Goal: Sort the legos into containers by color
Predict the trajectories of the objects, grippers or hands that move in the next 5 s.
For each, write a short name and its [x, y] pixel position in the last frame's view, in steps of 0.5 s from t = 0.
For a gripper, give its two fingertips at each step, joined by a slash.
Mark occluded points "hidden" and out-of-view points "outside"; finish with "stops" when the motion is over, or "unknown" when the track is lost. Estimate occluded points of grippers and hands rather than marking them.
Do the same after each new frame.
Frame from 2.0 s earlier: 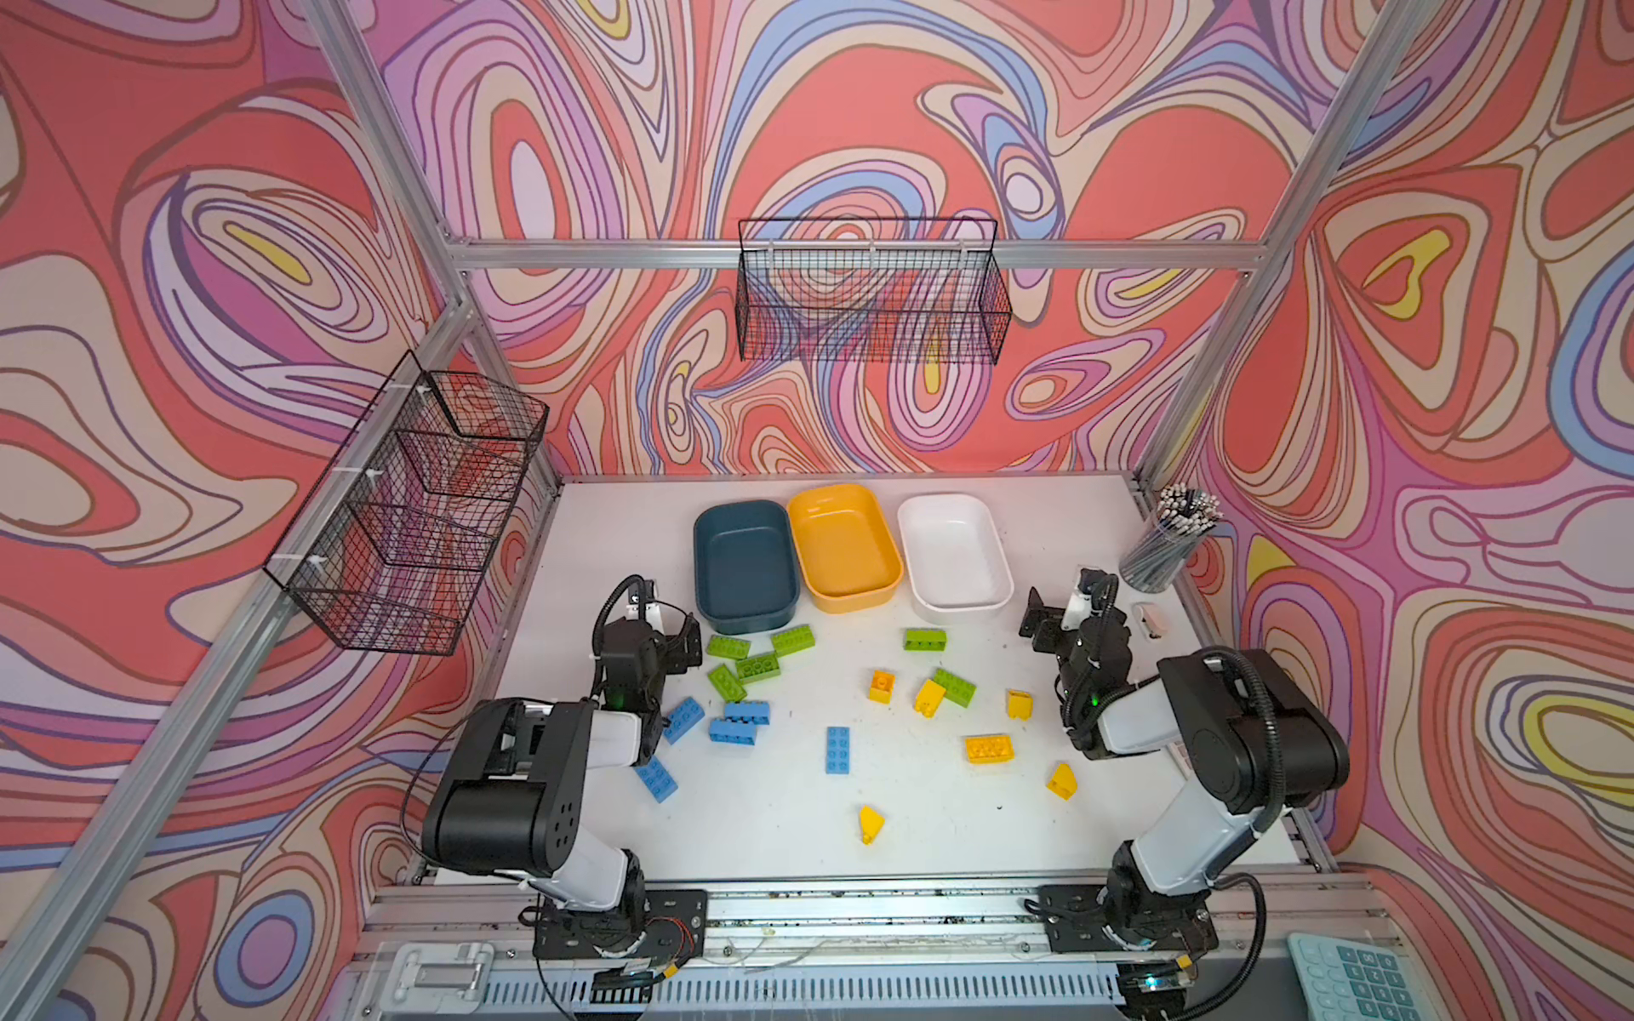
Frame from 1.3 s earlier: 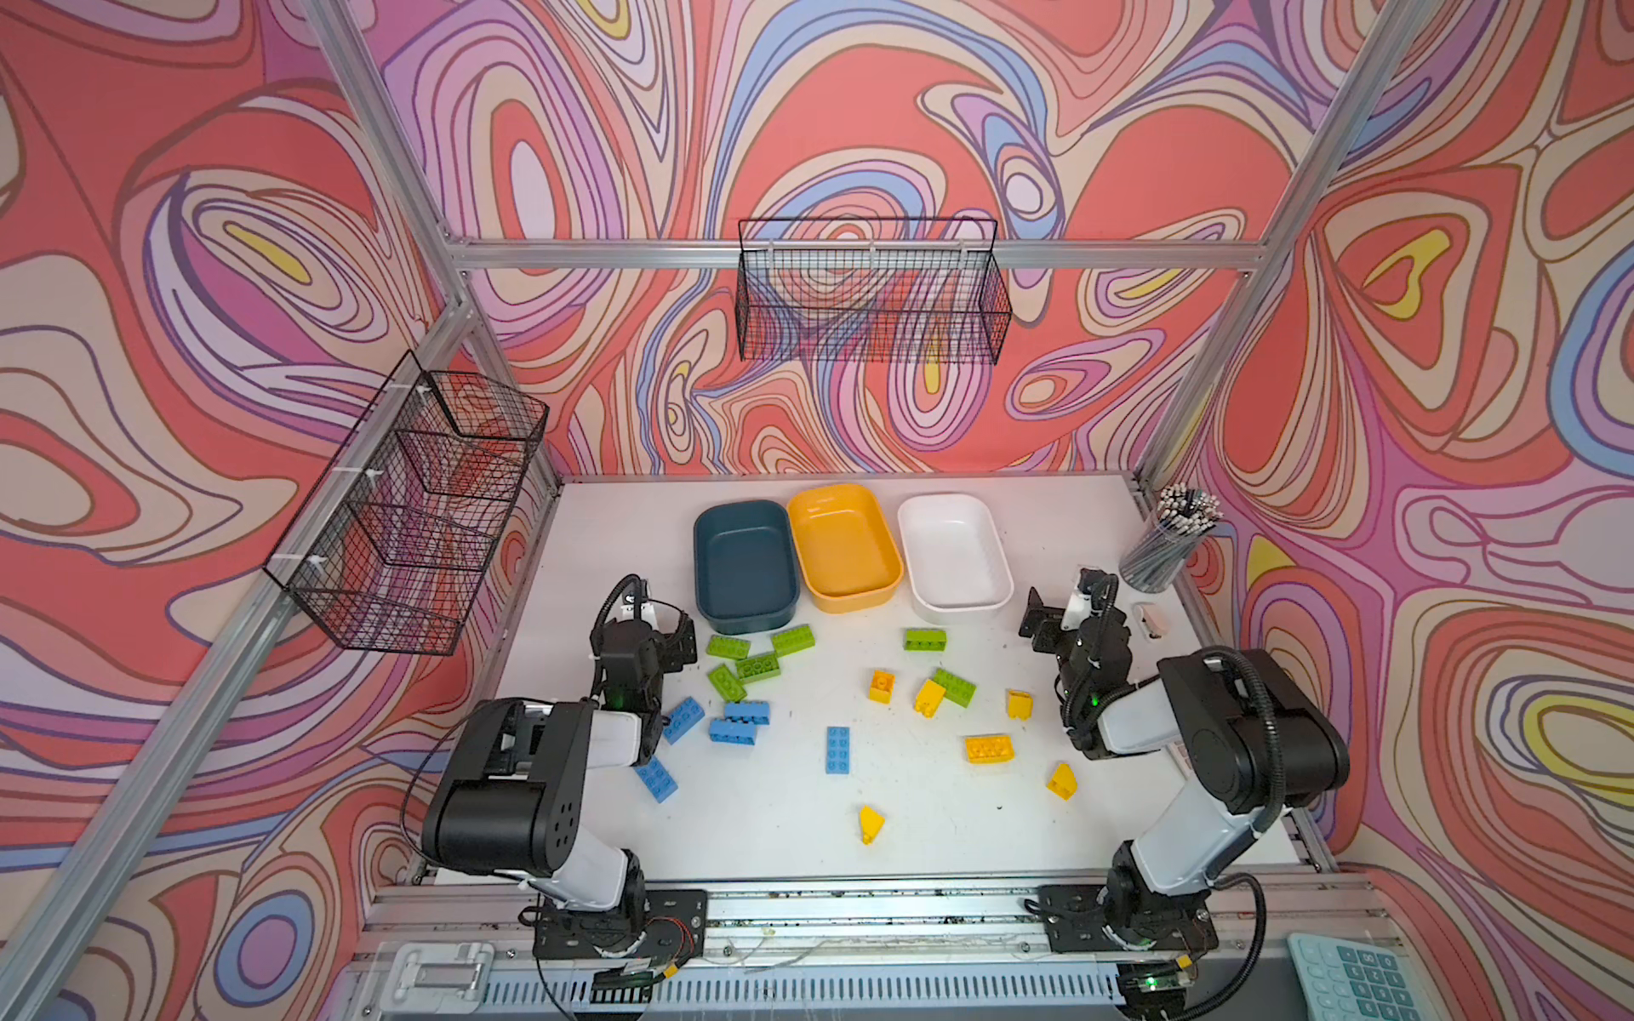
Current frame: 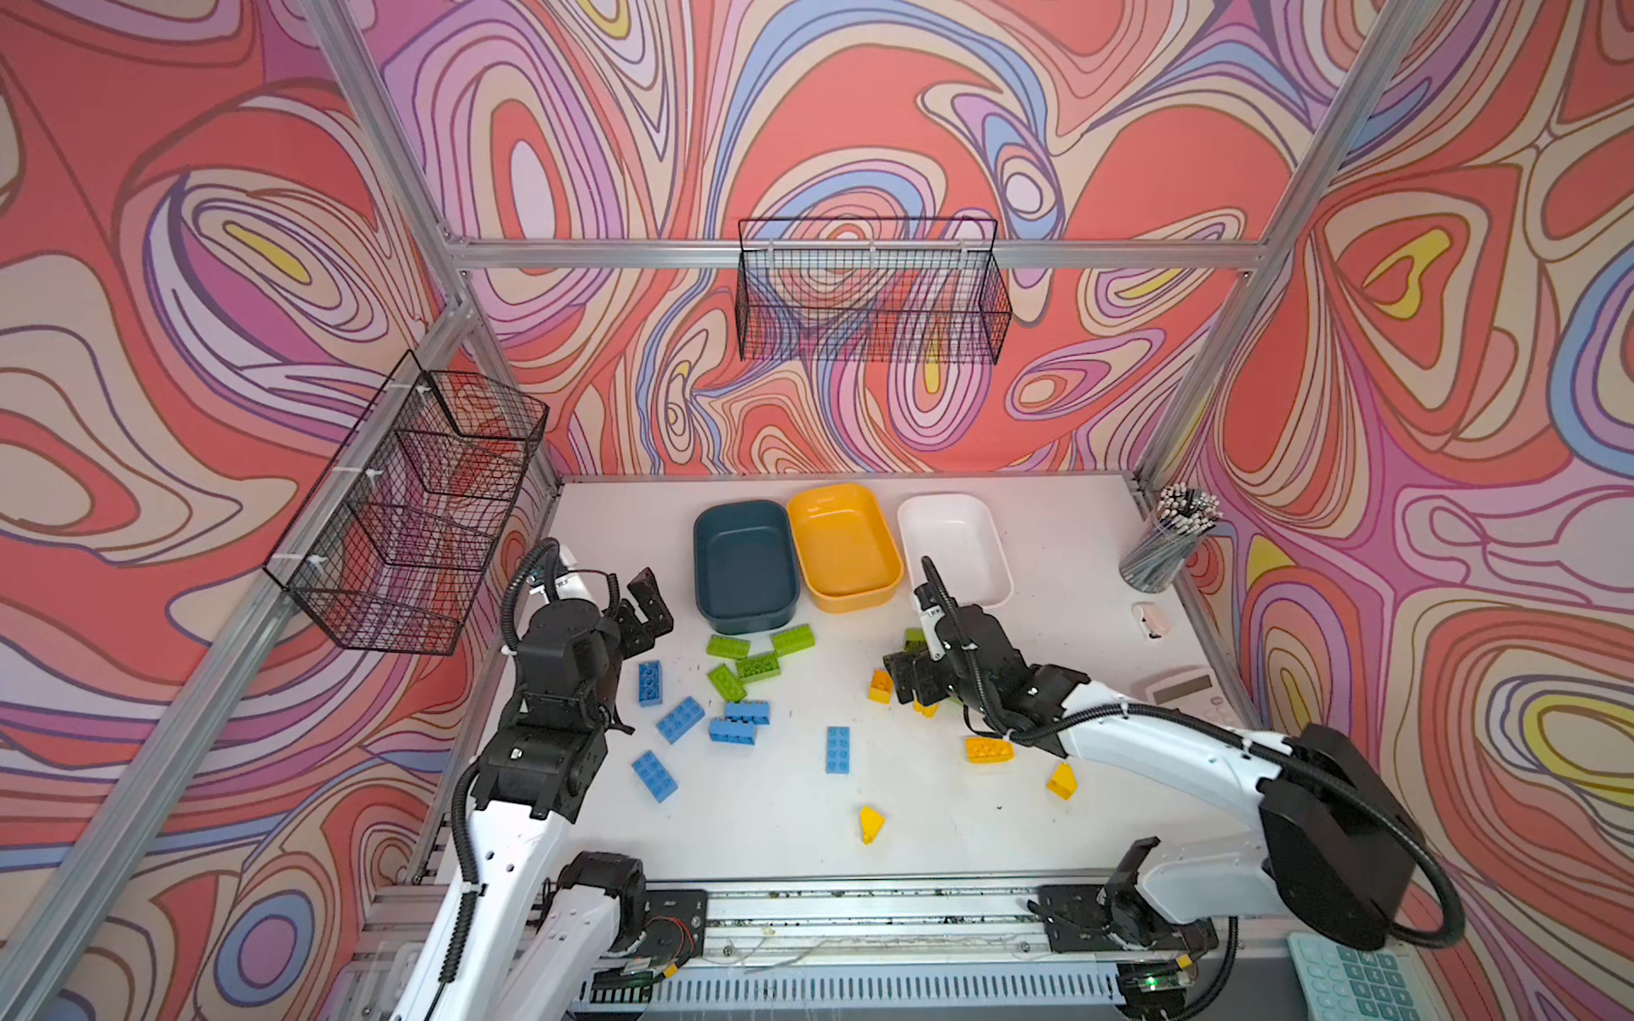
yellow square lego: [881, 684] hidden hidden hidden hidden hidden [747, 560] [757, 583] stops
robot's left gripper: [576, 602]/[647, 573] [594, 603]/[665, 580] [599, 603]/[669, 581] [598, 603]/[669, 581] [593, 604]/[664, 581] [548, 621]/[621, 586] [540, 628]/[613, 589] [597, 609]/[669, 587] [715, 634]/[782, 640] [800, 721]/[853, 738] [831, 795]/[874, 823]
robot's right gripper: [888, 659]/[941, 639] [860, 684]/[903, 669] [848, 699]/[885, 687] [843, 695]/[868, 685] [844, 690]/[858, 683] [752, 589]/[767, 584] [733, 546]/[746, 542] [744, 540]/[772, 535] [835, 508]/[866, 503] [944, 584]/[976, 589] [984, 584]/[1016, 594]

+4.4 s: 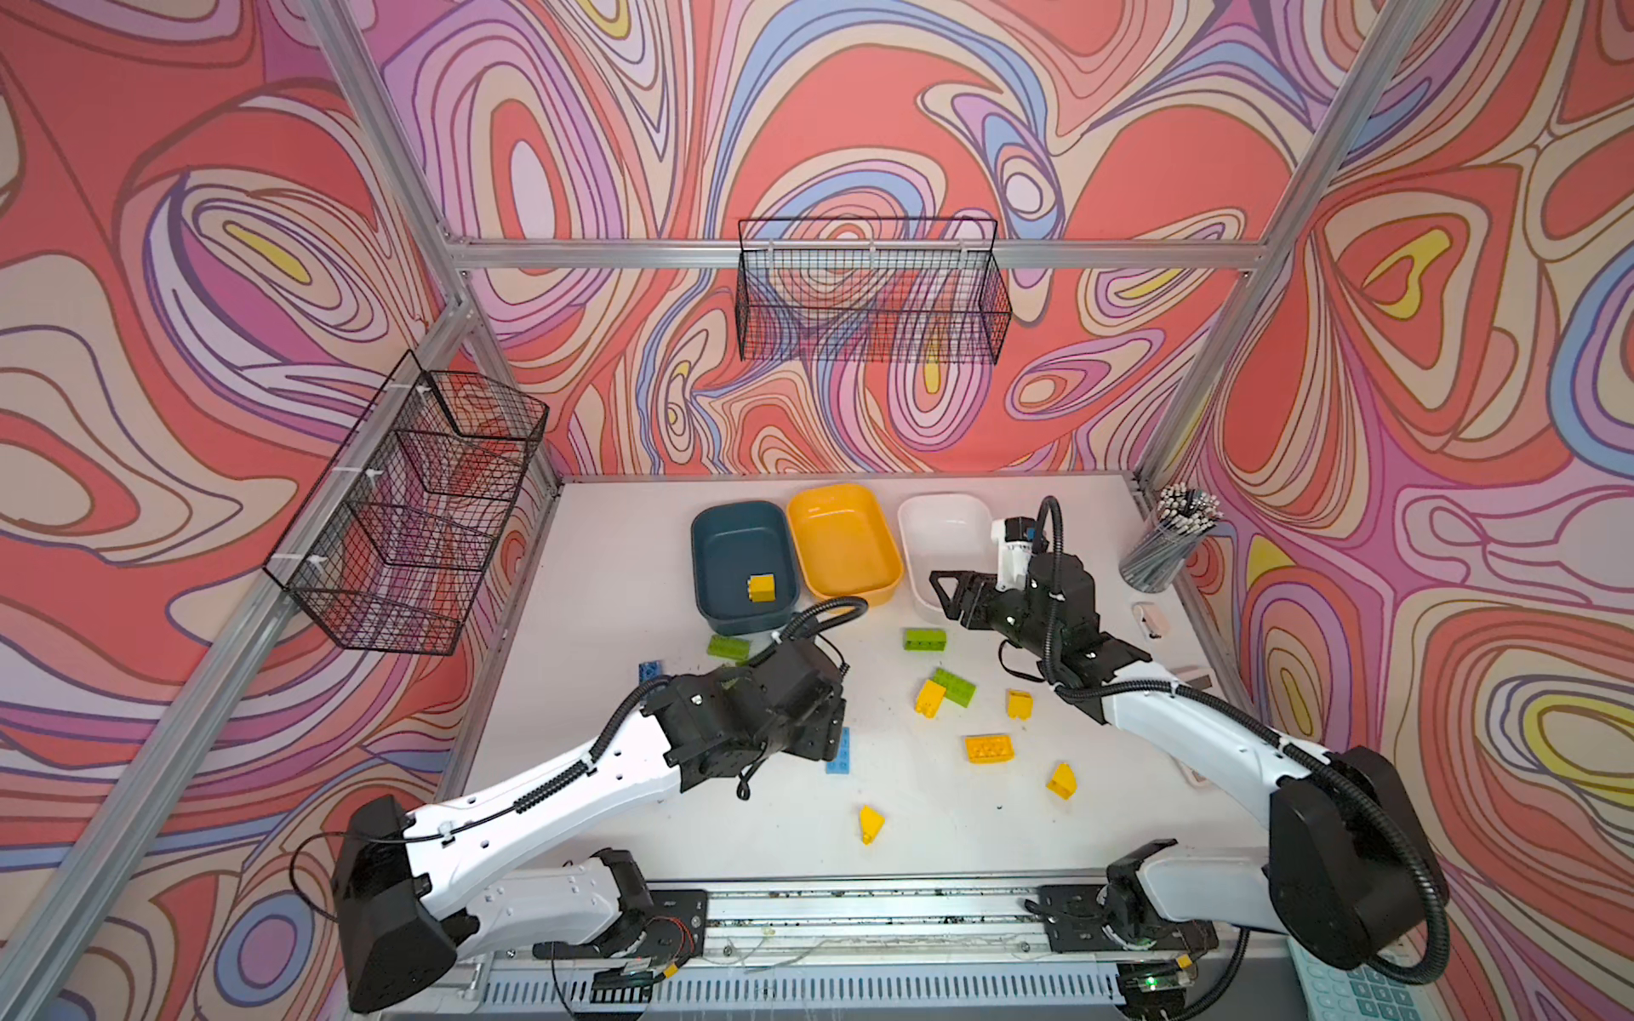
yellow curved lego: [871, 822] [871, 822] hidden hidden hidden hidden hidden hidden [753, 562] stops
robot's left gripper: [785, 703]/[839, 716] [822, 792]/[868, 819] [846, 815]/[883, 848] [858, 811]/[881, 832] [867, 780]/[885, 794] [811, 592]/[831, 595] [747, 558]/[766, 556] [727, 548]/[771, 543] [686, 585]/[739, 576] [644, 626]/[714, 616] [630, 625]/[703, 614]
robot's right gripper: [931, 574]/[962, 577] [981, 585]/[1013, 594] [989, 583]/[1022, 594] [990, 583]/[1022, 594] [989, 585]/[1022, 596] [977, 592]/[1007, 601] [970, 592]/[998, 600] [935, 611]/[968, 612] [905, 655]/[942, 656] [910, 685]/[949, 692] [892, 686]/[931, 692]

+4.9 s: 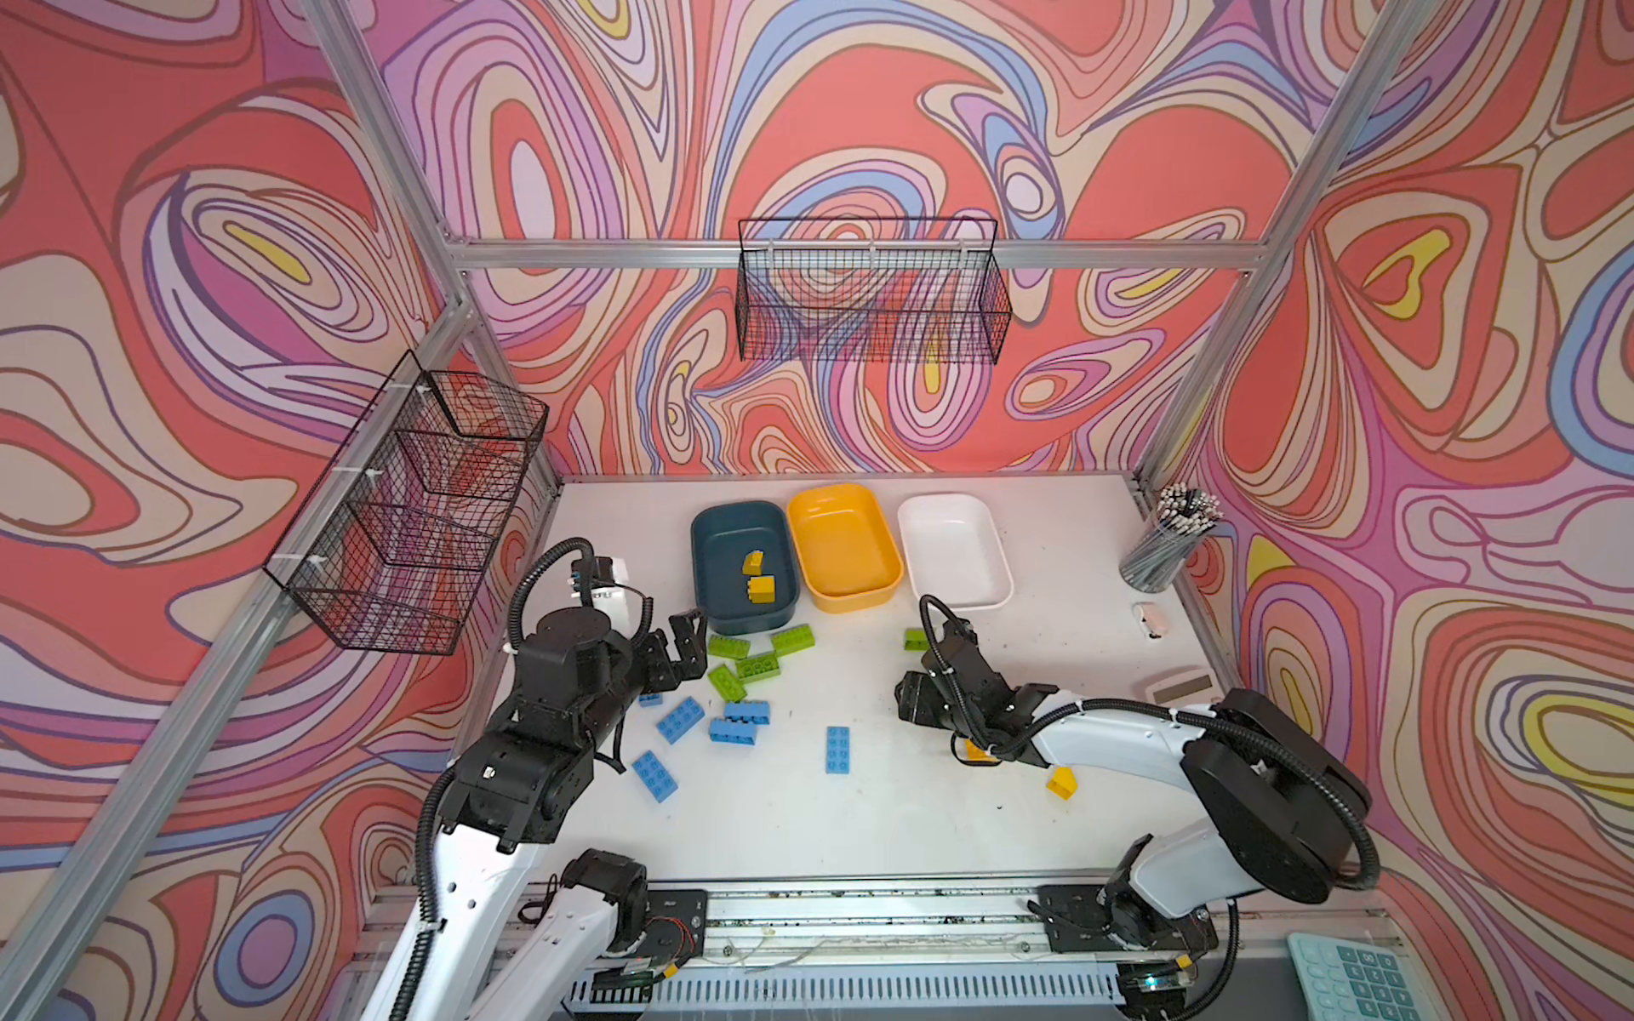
robot's left gripper: [630, 625]/[702, 614] [628, 624]/[701, 614] [627, 624]/[700, 613] [601, 626]/[678, 614] [591, 630]/[668, 616] [603, 629]/[678, 617] [691, 629]/[757, 637] [823, 665]/[878, 707] [920, 698]/[957, 752] [968, 716]/[996, 769] [996, 747]/[1008, 778]
robot's right gripper: [898, 691]/[937, 698] [884, 689]/[912, 689] [886, 689]/[902, 687] [793, 591]/[808, 588] [735, 571]/[749, 568] [746, 561]/[780, 557] [843, 533]/[875, 534] [986, 570]/[1017, 588] [1019, 592]/[1042, 618] stops

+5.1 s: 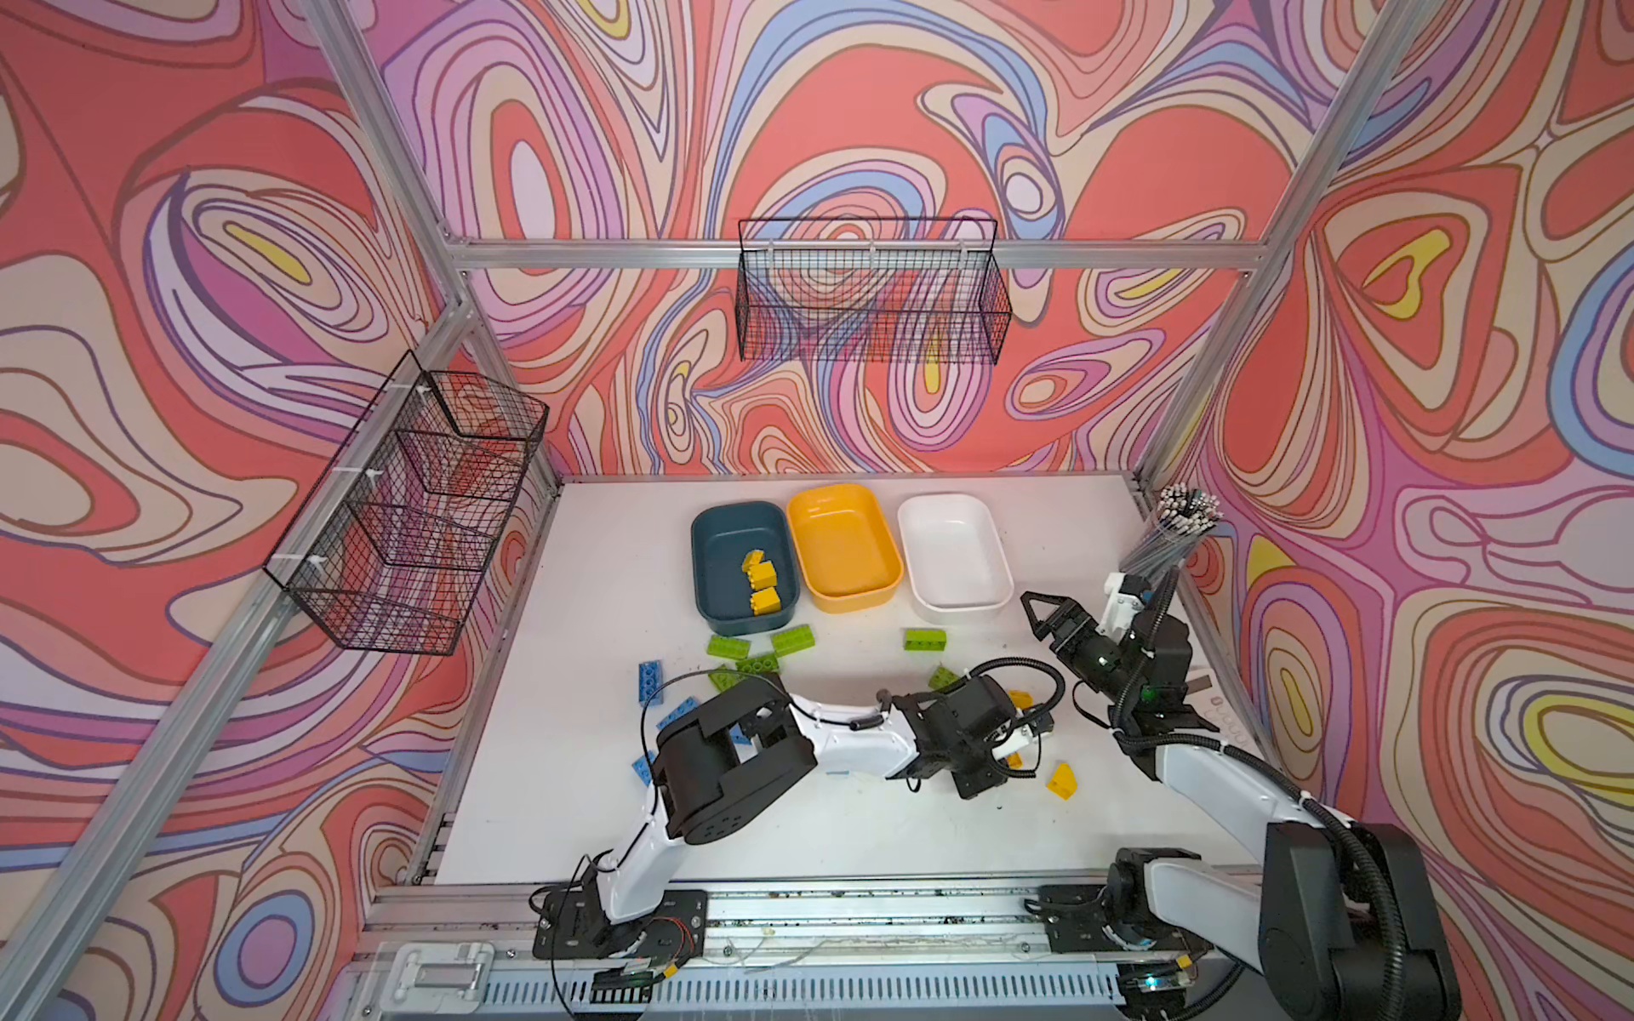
long yellow lego: [1001, 756] [993, 745] hidden hidden hidden [725, 595] hidden [725, 595] stops
robot's left gripper: [997, 750]/[1008, 776] [985, 718]/[994, 739] [850, 571]/[867, 581] [745, 545]/[764, 544] [729, 555]/[775, 551] [702, 515]/[762, 505] [681, 605]/[741, 596] [701, 650]/[760, 644] [675, 643]/[735, 636] [599, 648]/[668, 637] [574, 658]/[645, 642]
robot's right gripper: [1025, 595]/[1050, 622] [1026, 595]/[1051, 621] [1025, 598]/[1051, 624] [1025, 598]/[1050, 623] [1024, 598]/[1050, 623] [1033, 603]/[1063, 627] [1011, 656]/[1052, 674] [1005, 685]/[1040, 696] [1007, 698]/[1028, 703] [973, 648]/[990, 650] [868, 547]/[883, 547]

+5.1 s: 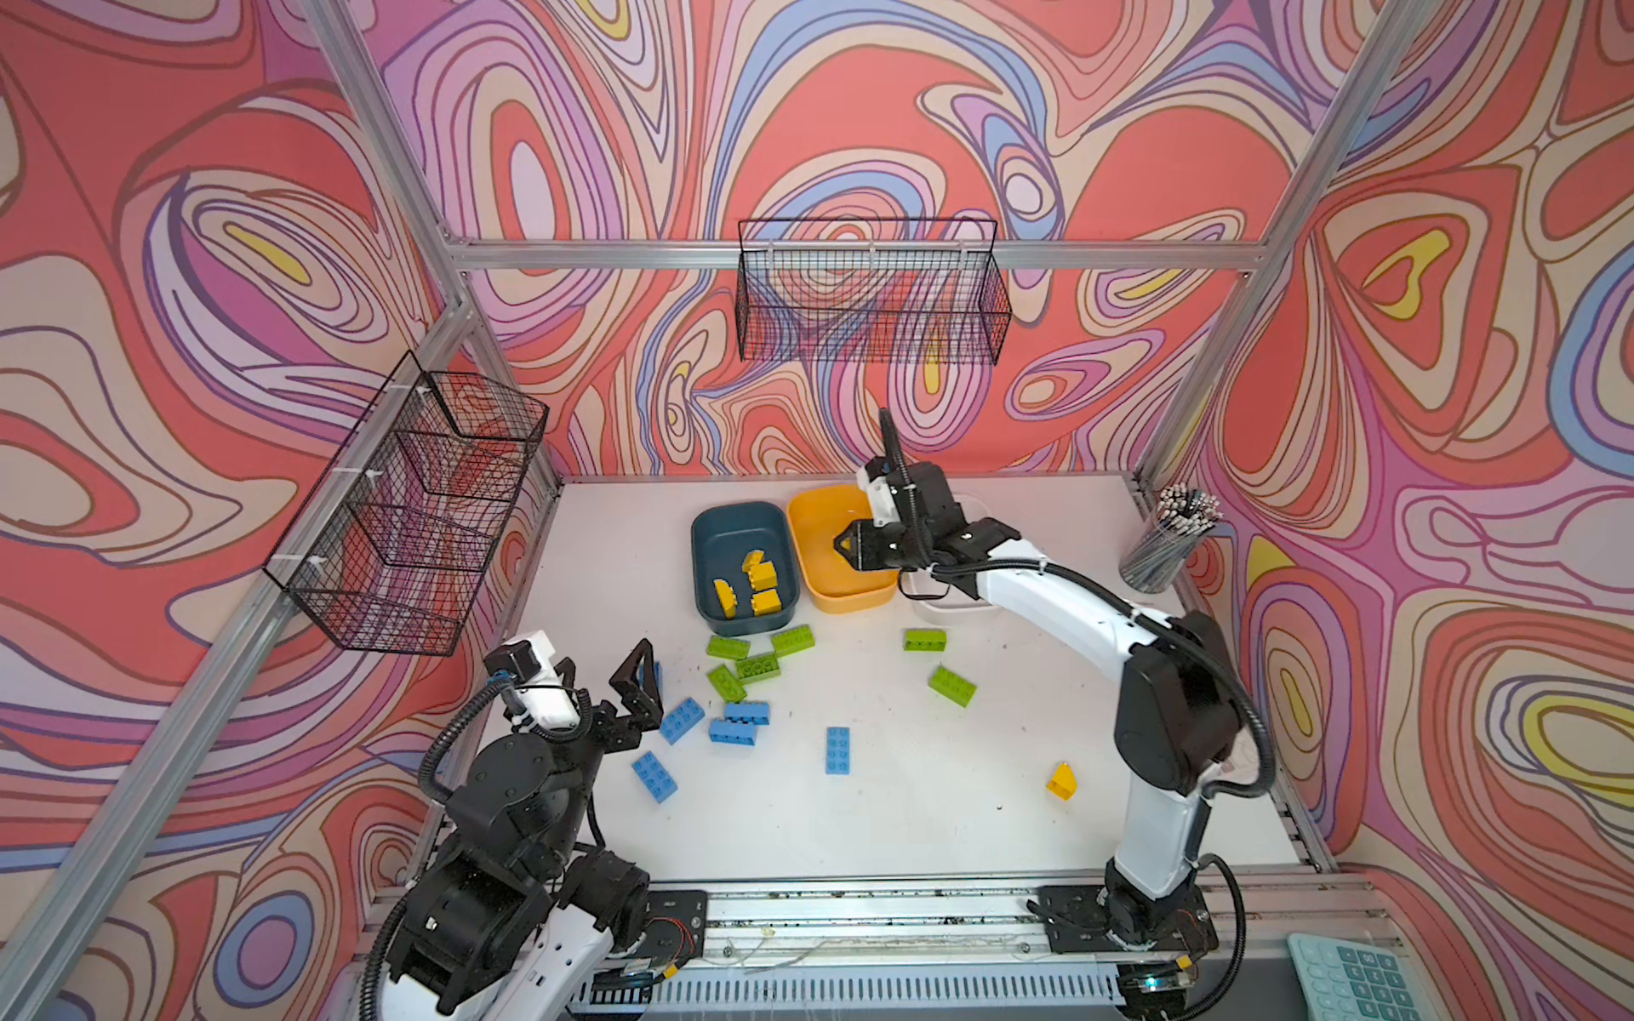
robot's left gripper: [575, 658]/[646, 642] [579, 657]/[651, 641] [635, 641]/[705, 639] [754, 653]/[813, 681] [904, 692]/[959, 738] [1008, 733]/[1069, 781] [1045, 764]/[1098, 807] [1049, 774]/[1078, 795] [1050, 772]/[1070, 786] [969, 702]/[991, 712] [812, 577]/[835, 577]
robot's right gripper: [836, 543]/[850, 542] [757, 559]/[770, 557] [750, 560]/[776, 558] [850, 525]/[876, 528] [962, 512]/[983, 525] [1017, 513]/[1035, 532] stops

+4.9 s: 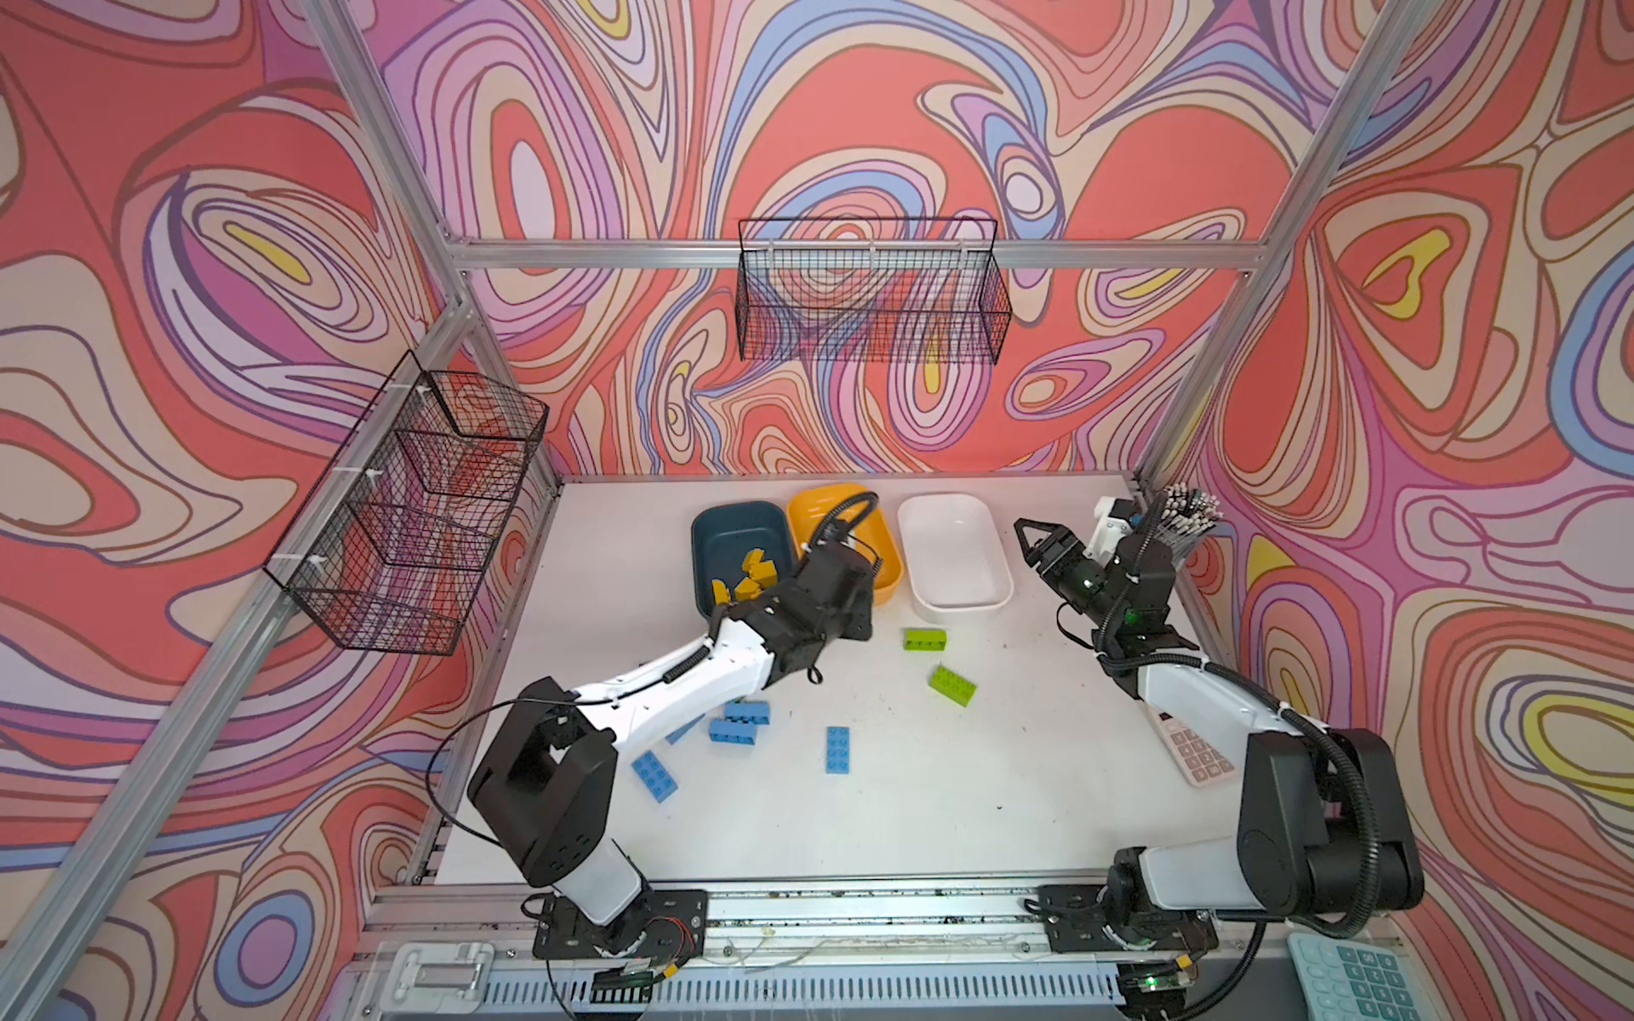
long green lego: [952, 684] [952, 684] [952, 684] [952, 684] [952, 684] [952, 684] hidden hidden hidden [835, 564] hidden
robot's left gripper: [844, 595]/[866, 598] [746, 561]/[768, 557] [736, 559]/[768, 550] [682, 521]/[733, 509] [642, 617]/[697, 608] stops
robot's right gripper: [1019, 522]/[1036, 541] [1013, 524]/[1031, 543] [1003, 529]/[1022, 547] [949, 557]/[976, 567] [944, 633]/[974, 640] [933, 669]/[964, 674] [913, 687]/[946, 686] [923, 696]/[943, 693] [898, 659]/[914, 656] [827, 560]/[843, 558] [828, 540]/[842, 539]

